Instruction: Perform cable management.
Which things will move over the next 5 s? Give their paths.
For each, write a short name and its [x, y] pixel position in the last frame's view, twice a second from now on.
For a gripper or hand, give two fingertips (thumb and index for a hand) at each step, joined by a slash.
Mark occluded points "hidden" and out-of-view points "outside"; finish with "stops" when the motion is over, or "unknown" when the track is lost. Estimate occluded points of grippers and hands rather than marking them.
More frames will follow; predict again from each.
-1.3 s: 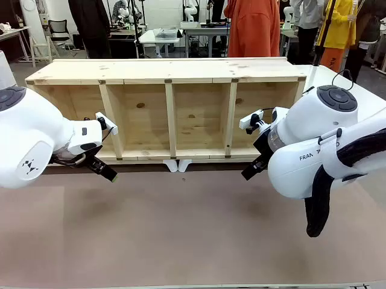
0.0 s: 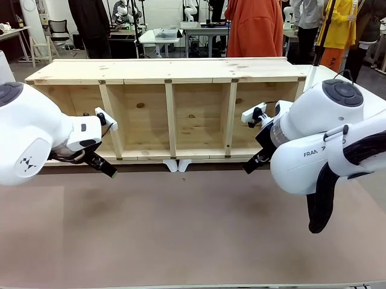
black power cable with plug: [330, 89] [329, 91] [327, 93] [326, 95] [326, 95] [324, 92] [316, 75] [273, 34] [220, 3] hidden hidden
human hand on the left: outside outside outside outside outside outside [286, 35]/[286, 40] [194, 10]/[191, 13] [111, 1]/[104, 1] outside outside
human hand on the right: outside outside outside outside outside outside [314, 67]/[318, 69] [289, 39]/[290, 44] [245, 8]/[245, 13] outside outside
robot's left gripper: [115, 176]/[95, 163] [108, 153]/[86, 139] [94, 126]/[65, 113] [75, 108]/[39, 98] [58, 111]/[20, 104] stops
robot's right gripper: [266, 158]/[246, 172] [276, 132]/[252, 145] [298, 103]/[269, 118] [318, 96]/[284, 110] [336, 103]/[299, 114] stops

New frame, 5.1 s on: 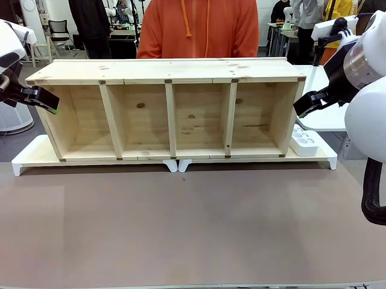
black power cable with plug: hidden hidden hidden hidden hidden hidden hidden hidden [127, 169] [125, 179] [124, 183]

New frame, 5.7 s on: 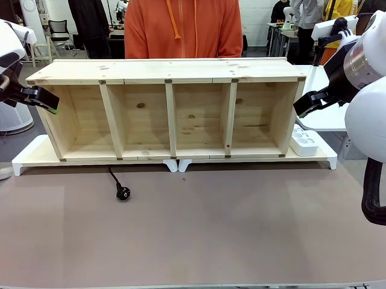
robot's right gripper: [337, 103]/[300, 114] [337, 103]/[300, 114] [312, 105]/[279, 118] [250, 108]/[223, 121] [208, 119]/[184, 132] [184, 128]/[162, 142] [172, 129]/[148, 141] [155, 144]/[132, 157] [152, 144]/[128, 157] [152, 144]/[128, 157] [149, 144]/[125, 156]

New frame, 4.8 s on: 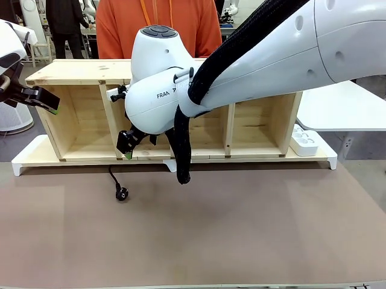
robot's right gripper: [152, 144]/[128, 157] [139, 148]/[116, 161] [136, 159]/[113, 172] [137, 172]/[114, 183] [132, 174]/[109, 185] [130, 178]/[108, 188] [130, 179]/[108, 190] [129, 183]/[105, 194] [131, 185]/[117, 193] [126, 188]/[124, 190] [126, 187]/[123, 190]

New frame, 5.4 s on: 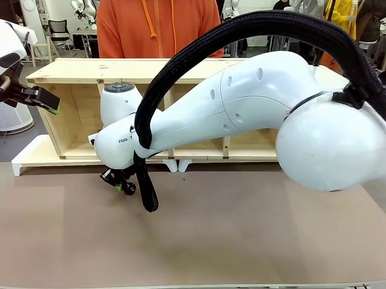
black power cable with plug: [127, 184] [130, 185] [133, 185] [133, 185] [133, 185] [132, 186] [133, 190] [147, 197] [165, 203] [172, 205] [179, 207]
robot's right gripper: [124, 187]/[120, 190] [127, 188]/[123, 190] [132, 188]/[127, 191] [132, 188]/[128, 191] [132, 188]/[128, 191] [132, 189]/[128, 191] [131, 196]/[126, 199] [148, 205]/[143, 208] [169, 205]/[163, 208] [182, 207]/[176, 210] [181, 207]/[175, 210]

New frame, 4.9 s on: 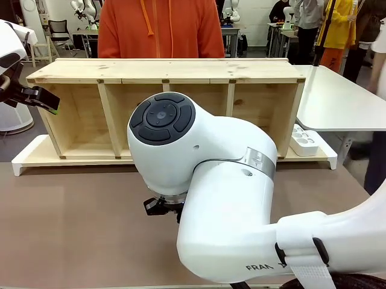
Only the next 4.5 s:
black power cable with plug: [179, 207] [191, 202] [210, 190] [227, 170] [239, 156] [243, 153] [244, 153] [245, 154] [245, 154] [246, 151]
robot's right gripper: [181, 207]/[175, 210] [185, 208]/[179, 211] [227, 198]/[220, 199] [259, 176]/[252, 176] [303, 159]/[295, 158] [325, 154]/[317, 153] [336, 144]/[329, 143] stops

